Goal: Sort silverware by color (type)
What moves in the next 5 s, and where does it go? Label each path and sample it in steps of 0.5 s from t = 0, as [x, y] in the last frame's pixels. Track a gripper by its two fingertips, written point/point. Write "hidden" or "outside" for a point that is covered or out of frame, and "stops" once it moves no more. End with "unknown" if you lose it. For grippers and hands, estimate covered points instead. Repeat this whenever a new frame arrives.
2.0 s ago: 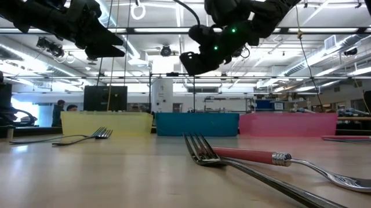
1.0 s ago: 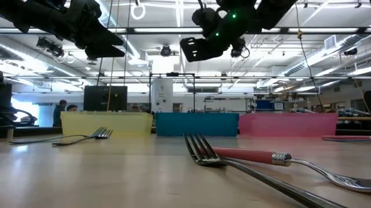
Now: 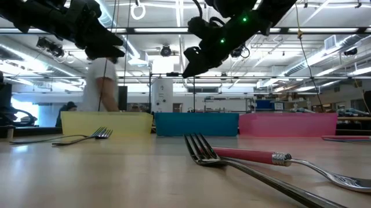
robot's right gripper: [183, 75]/[188, 73] [161, 87]/[166, 85] [146, 106]/[153, 101] [145, 119]/[152, 115] [148, 126]/[155, 122] [150, 129]/[157, 125] [152, 129]/[159, 126] [152, 130]/[158, 127] [151, 136]/[154, 134] [156, 134]/[156, 133] [158, 130]/[158, 130]

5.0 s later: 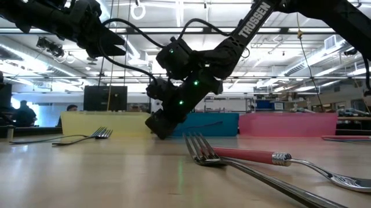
iridescent metal fork: [190, 128] [191, 129] [195, 133] [198, 136] [198, 136] [198, 136] [198, 135] [198, 132] [200, 129] [200, 123] [197, 107]
robot's right gripper: [158, 130]/[158, 130] [159, 128]/[159, 128] [165, 132]/[166, 131] [168, 133]/[170, 132] [166, 134]/[169, 131] [165, 130]/[170, 126] [168, 128]/[168, 128] [170, 125]/[170, 125] [170, 115]/[170, 115] [170, 113]/[170, 113] [170, 95]/[170, 95]

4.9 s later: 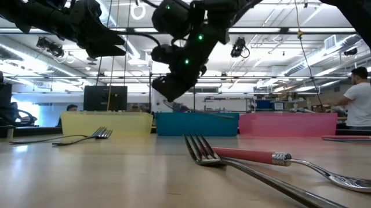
iridescent metal fork: [198, 111] [196, 103] [197, 112] [197, 116] hidden hidden hidden hidden hidden hidden hidden
robot's left gripper: [125, 54]/[124, 44] [125, 54]/[125, 43] [124, 55]/[125, 46] [124, 54]/[125, 47] [123, 57]/[124, 49] [121, 59]/[125, 52] [120, 62]/[125, 55] [115, 69]/[123, 54] [98, 91]/[110, 77] [94, 109]/[107, 98] [94, 124]/[107, 114]
robot's right gripper: [170, 99]/[170, 99] [171, 91]/[171, 91] [176, 103]/[176, 103] [177, 106]/[178, 106] [177, 105]/[179, 105] [175, 73]/[176, 72] [184, 22]/[185, 23] outside/[192, 1] outside [194, 2]/[194, 4] [196, 7]/[197, 9]

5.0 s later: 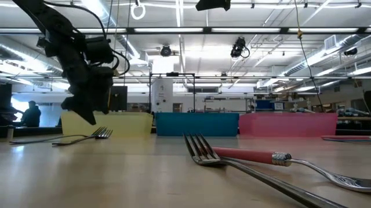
fork with teal patterned handle: [61, 138] [61, 138] [59, 138] [58, 138] [58, 137] [59, 136] [65, 130] [78, 114] [90, 99] [128, 90] [166, 81]
robot's left gripper: [94, 124]/[107, 114] [98, 131]/[110, 121] [100, 129]/[107, 123] [98, 130]/[103, 125] [99, 136]/[103, 132] [101, 134]/[103, 133] [102, 132]/[103, 132] [110, 124]/[110, 124] [124, 101]/[124, 101] [151, 78]/[151, 78] [159, 68]/[159, 68]

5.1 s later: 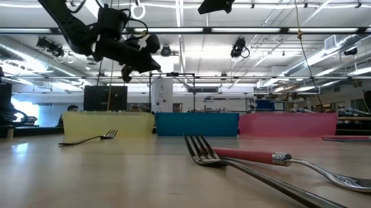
fork with teal patterned handle: [173, 80] [190, 88] [194, 94] [191, 100] [189, 106] [189, 106] [189, 105] [187, 106] hidden hidden hidden
robot's left gripper: [160, 66]/[160, 66] [177, 72]/[177, 72] [184, 85]/[184, 85] [184, 93]/[184, 93] [182, 97]/[183, 97] [183, 100]/[184, 100] [186, 97]/[187, 96] [187, 97]/[192, 92] [180, 109]/[186, 105] [175, 110]/[182, 107] [164, 89]/[170, 88]
robot's right gripper: [198, 10]/[199, 12] [198, 10]/[199, 12] [199, 12]/[200, 14] [201, 13]/[201, 15] [201, 13]/[201, 15] [201, 13]/[201, 15] [201, 13]/[201, 15] [201, 13]/[201, 15] [201, 14]/[201, 16] [203, 17]/[204, 19] [204, 17]/[205, 19]

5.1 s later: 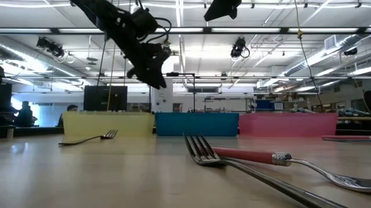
robot's left gripper: [157, 87]/[163, 86] [126, 78]/[130, 77] [135, 71]/[139, 70] [125, 75]/[130, 75] [124, 83]/[128, 81] [122, 89]/[127, 84] [107, 115]/[115, 109] [104, 128]/[111, 122] [108, 126]/[116, 120] [108, 135]/[116, 130] [112, 137]/[118, 132]
robot's right gripper: [204, 17]/[205, 19] [205, 17]/[205, 19] [216, 28]/[218, 28] [224, 38]/[225, 38] [221, 35]/[222, 35] [220, 37]/[222, 37] [219, 37]/[220, 37] [216, 34]/[217, 35] [213, 31]/[215, 32] stops

